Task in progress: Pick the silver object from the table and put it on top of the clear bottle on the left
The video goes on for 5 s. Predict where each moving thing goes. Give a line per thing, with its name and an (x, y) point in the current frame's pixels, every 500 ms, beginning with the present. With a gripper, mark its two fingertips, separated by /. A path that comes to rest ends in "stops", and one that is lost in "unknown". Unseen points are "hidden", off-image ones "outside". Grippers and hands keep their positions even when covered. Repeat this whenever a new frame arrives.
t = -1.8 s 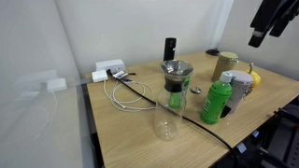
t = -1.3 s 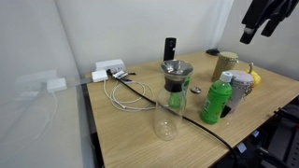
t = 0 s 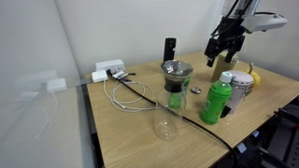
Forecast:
gripper: (226, 62)/(210, 66) (226, 62)/(210, 66) (226, 62)/(210, 66) (225, 64)/(209, 68) (216, 79)/(201, 83) (206, 78)/(192, 82) (207, 80)/(193, 85) (208, 86)/(194, 93) (206, 85)/(193, 91) (205, 86)/(194, 90) (200, 88)/(197, 89)

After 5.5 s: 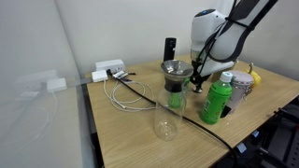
small round silver lid: (198, 90) (197, 79) (196, 69) (197, 53) (196, 40) (197, 32) (196, 30) (189, 23) (181, 17) (182, 24) (183, 32)
gripper: (198, 88)/(198, 88) (197, 85)/(196, 85) (196, 70)/(195, 70) (198, 51)/(197, 51) (198, 34)/(196, 34) (199, 28)/(198, 28) (200, 28)/(199, 28) (191, 18)/(190, 18) (181, 13)/(180, 13) (181, 22)/(181, 22) (186, 30)/(186, 30)

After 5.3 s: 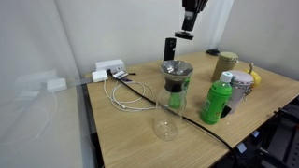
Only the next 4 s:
small round silver lid: (184, 35) (182, 51) (176, 61) (174, 66) (177, 69) (181, 74) (182, 75) stops
gripper: (187, 30)/(186, 31) (185, 43)/(184, 44) (175, 57)/(175, 58) (174, 60)/(174, 61) (177, 63)/(176, 64) (182, 71)/(182, 72) (183, 71)/(181, 76) (181, 56)/(173, 68) (184, 41)/(172, 52)

